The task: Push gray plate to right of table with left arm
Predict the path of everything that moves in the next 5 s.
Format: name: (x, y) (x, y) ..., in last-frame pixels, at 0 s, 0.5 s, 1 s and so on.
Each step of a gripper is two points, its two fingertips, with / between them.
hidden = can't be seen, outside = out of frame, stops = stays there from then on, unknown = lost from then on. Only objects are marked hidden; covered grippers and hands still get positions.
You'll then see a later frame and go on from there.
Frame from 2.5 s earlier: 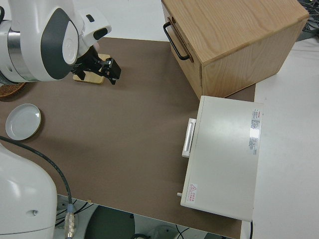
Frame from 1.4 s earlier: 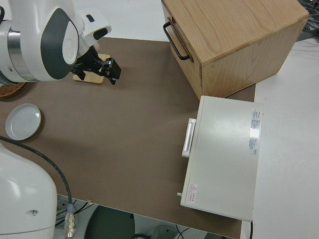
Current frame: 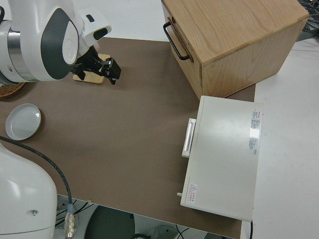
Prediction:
gray plate: (23, 122) (23, 122) (23, 122) (23, 122) (23, 122) (25, 124) (27, 126) (32, 128) (44, 130) (56, 133) (66, 136)
left gripper: outside outside (1, 118)/(0, 118) (7, 123)/(0, 122) (12, 128)/(1, 127) (13, 129)/(5, 128) (14, 129)/(10, 128) (17, 130)/(16, 129) (29, 133)/(27, 132) (40, 137)/(39, 136) (50, 140)/(48, 139)

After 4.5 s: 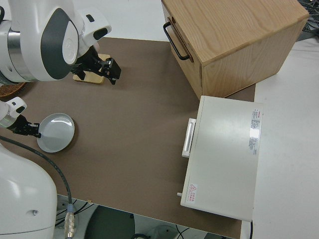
gray plate: (56, 132) (66, 135) (75, 139) (84, 140) (93, 142) (98, 142) (101, 142) stops
left gripper: (39, 136)/(38, 135) (49, 140)/(47, 139) (59, 143)/(57, 142) (67, 145)/(66, 144) (76, 145)/(74, 144) (83, 145)/(77, 145) (90, 144)/(78, 145) (93, 143)/(77, 145) (91, 142)/(73, 144) (70, 131)/(52, 132) (49, 121)/(30, 121)

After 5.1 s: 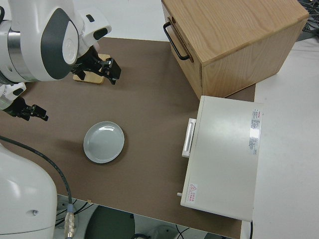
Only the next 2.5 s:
left gripper: (46, 119)/(27, 119) (26, 111)/(8, 111) outside outside outside outside

